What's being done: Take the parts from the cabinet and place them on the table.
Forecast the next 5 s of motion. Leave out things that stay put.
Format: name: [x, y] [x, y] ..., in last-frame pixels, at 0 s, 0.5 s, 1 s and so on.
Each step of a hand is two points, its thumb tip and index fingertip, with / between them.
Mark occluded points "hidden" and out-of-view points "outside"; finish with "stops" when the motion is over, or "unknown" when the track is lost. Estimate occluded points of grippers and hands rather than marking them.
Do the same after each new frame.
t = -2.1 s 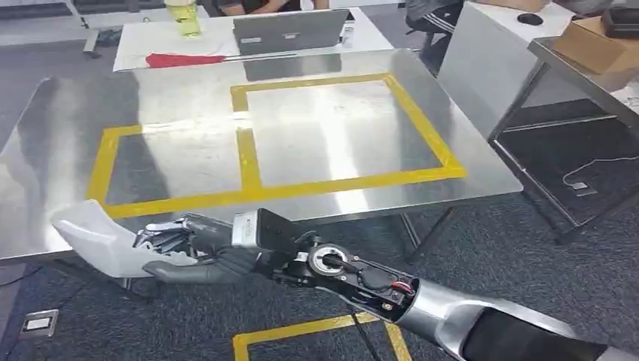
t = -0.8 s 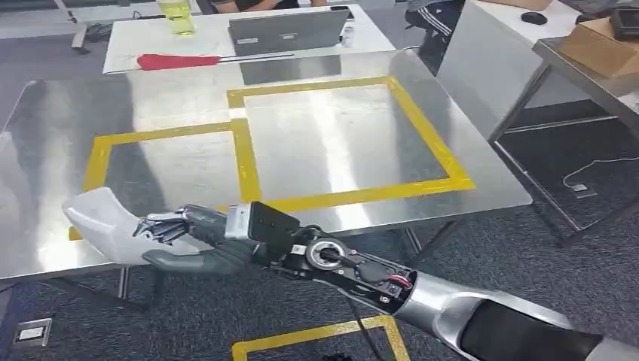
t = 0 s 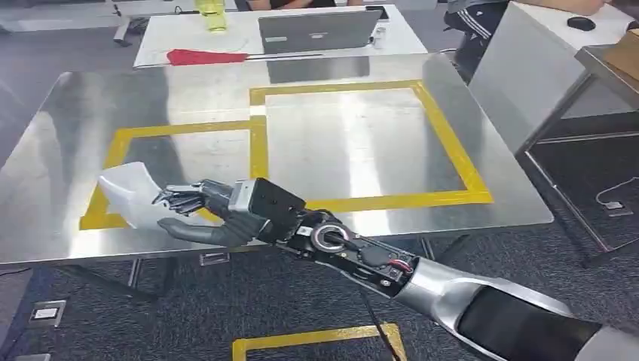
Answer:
white plastic part: [148, 199] [215, 162] [270, 140] [361, 128] [445, 127] [513, 126] [521, 119] [527, 114] [524, 113] [518, 114] [492, 117]
right robot hand: [159, 222]/[154, 201] [216, 182]/[215, 163] [266, 156]/[268, 138] [352, 137]/[359, 121] [435, 132]/[445, 118] [502, 130]/[515, 117] [510, 124]/[524, 111] [516, 120]/[530, 108] [513, 117]/[528, 105] [508, 119]/[521, 106] [485, 124]/[494, 109]

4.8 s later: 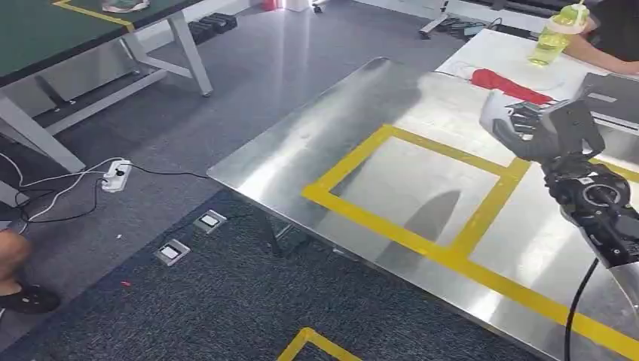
white plastic part: [503, 116] [475, 119] [447, 122] [424, 124] [428, 122] [436, 121] [429, 130] [410, 150] [392, 170] [385, 179] [398, 183]
right robot hand: [496, 122]/[506, 107] [467, 128]/[476, 113] [438, 134]/[446, 119] [415, 138]/[421, 123] [416, 137]/[423, 121] [420, 136]/[427, 120] [424, 135]/[428, 117] [434, 131]/[431, 108] [444, 127]/[433, 99] [446, 129]/[425, 98] [433, 143]/[399, 108]

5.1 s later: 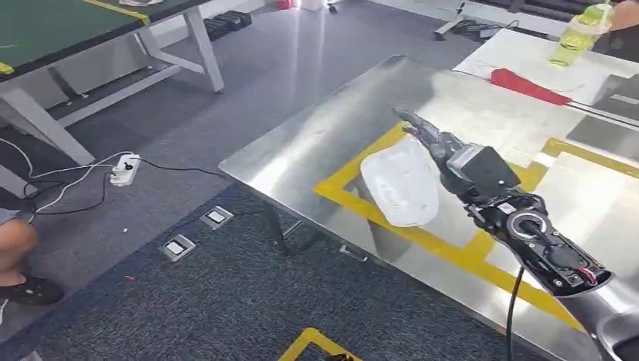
white plastic part: [401, 183] [419, 198] [475, 214] [502, 236] [547, 255] [589, 267] hidden hidden hidden hidden hidden
right robot hand: [429, 147]/[393, 110] [400, 156]/[359, 115] [406, 157]/[364, 115] [394, 155]/[351, 112] [391, 157]/[346, 113] [393, 158]/[351, 111] [381, 171]/[335, 130] [371, 185]/[324, 148] [366, 200]/[322, 165] [383, 208]/[348, 179] [409, 216]/[384, 190]
human hand on the left: outside outside outside outside outside outside outside [152, 3]/[148, 7] [208, 7]/[207, 15] [264, 27]/[264, 36] [327, 48]/[329, 57]
human hand on the right: outside [12, 132]/[32, 135] [73, 112]/[92, 116] [111, 99]/[130, 105] [165, 87]/[180, 93] [236, 78]/[247, 84] [317, 78]/[327, 85] [392, 82]/[401, 90] [458, 91]/[465, 101] [525, 103]/[530, 115] [593, 123]/[596, 136]

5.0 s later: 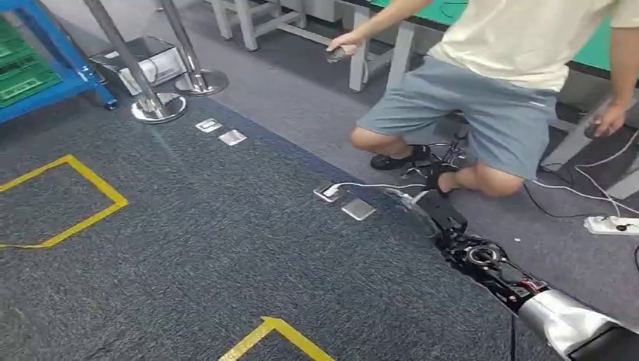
right robot hand: [409, 216]/[384, 190] [463, 242]/[449, 225] [479, 281]/[474, 261] [490, 300]/[483, 277] [496, 312]/[490, 289] [498, 314]/[493, 291] [497, 314]/[493, 292] [501, 319]/[497, 297] [496, 316]/[492, 295] [492, 315]/[487, 293] [490, 314]/[484, 292]
human hand on the left: [327, 48]/[329, 57] [414, 66]/[416, 74] [468, 77]/[471, 84] [526, 90]/[529, 99] [594, 116]/[596, 124] outside outside outside outside outside outside

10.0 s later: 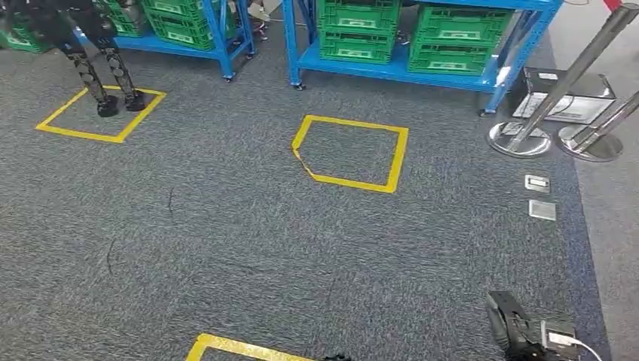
right robot hand: [492, 317]/[488, 295] [490, 313]/[483, 288] [493, 317]/[488, 295] [493, 316]/[488, 294] [496, 318]/[493, 296] [495, 319]/[492, 297] [494, 320]/[491, 298] [493, 322]/[491, 301] [493, 323]/[490, 301] [495, 324]/[492, 302] [500, 328]/[499, 307]

